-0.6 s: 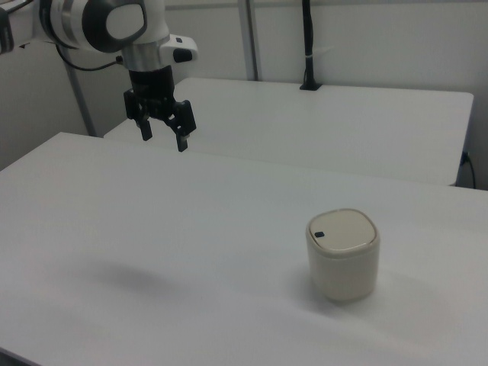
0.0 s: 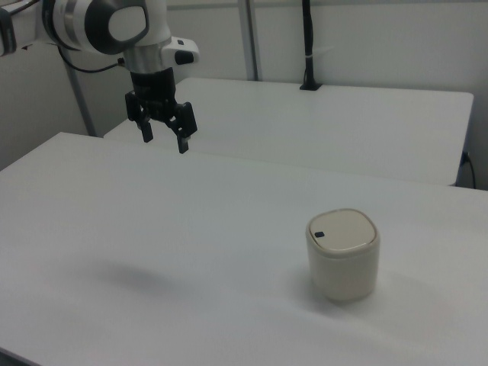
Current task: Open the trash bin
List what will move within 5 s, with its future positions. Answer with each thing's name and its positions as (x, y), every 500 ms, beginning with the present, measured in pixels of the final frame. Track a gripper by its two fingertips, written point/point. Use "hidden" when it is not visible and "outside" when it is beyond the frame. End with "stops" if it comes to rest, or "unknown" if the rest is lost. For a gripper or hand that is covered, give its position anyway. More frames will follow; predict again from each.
gripper: (185, 151)/(152, 142) (185, 152)/(154, 142) (181, 154)/(161, 149) (183, 156)/(178, 154) (230, 165)/(226, 163) (294, 187)/(290, 185) (328, 210)/(324, 208) (333, 231)/(330, 229) (334, 232)/(331, 230) (315, 199)/(308, 196) (217, 160)/(191, 152)

